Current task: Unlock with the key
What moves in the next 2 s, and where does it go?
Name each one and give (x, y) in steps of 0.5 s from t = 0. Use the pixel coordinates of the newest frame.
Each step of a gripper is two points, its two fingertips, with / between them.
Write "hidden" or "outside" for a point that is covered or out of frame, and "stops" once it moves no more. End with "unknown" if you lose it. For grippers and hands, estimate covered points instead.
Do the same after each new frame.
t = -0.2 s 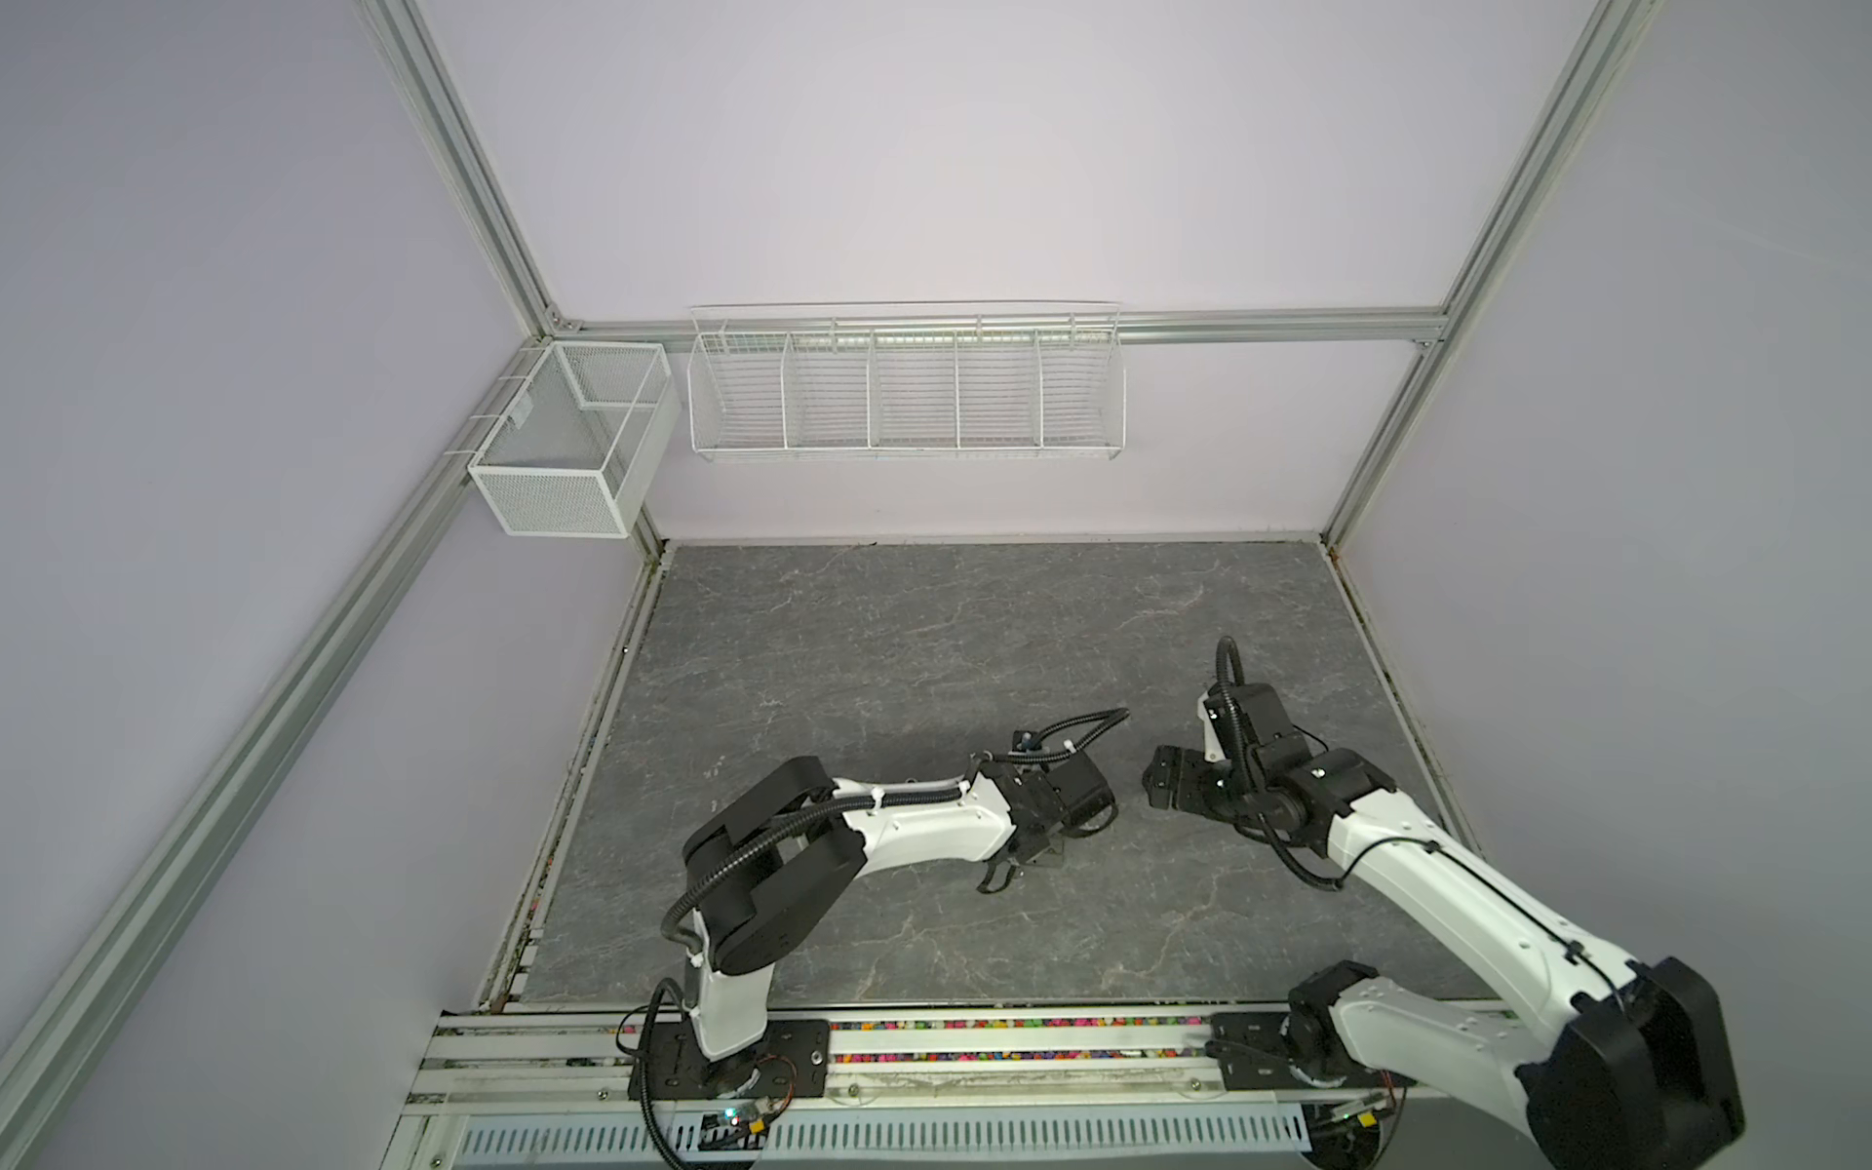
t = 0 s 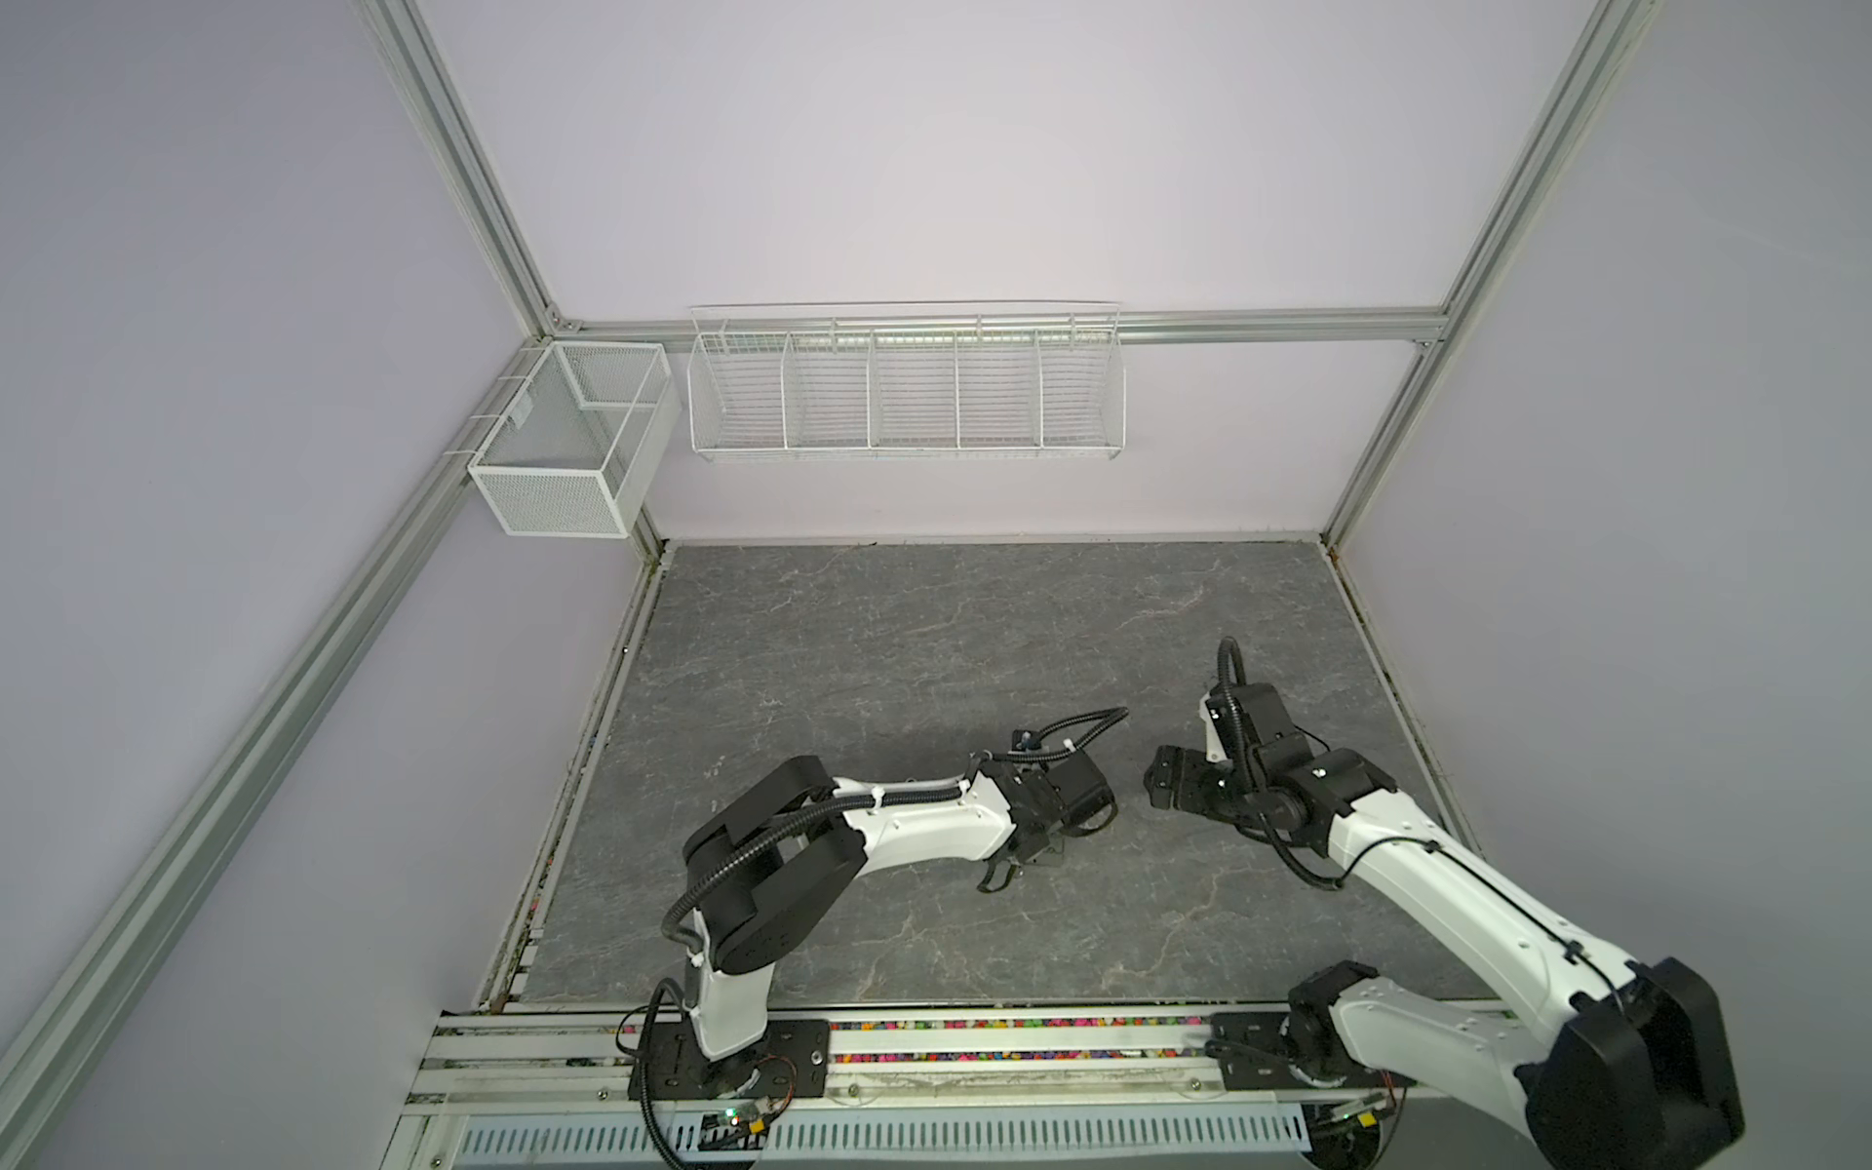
robot's left gripper: (1009, 834)/(1030, 837) (990, 829)/(1047, 835) (816, 664)/(896, 639) (680, 744)/(753, 719) (694, 698)/(767, 678)
robot's right gripper: (1147, 779)/(1210, 794) (1153, 773)/(1218, 788) (1258, 692)/(1330, 720) (1284, 709)/(1351, 731) (1225, 701)/(1289, 705)

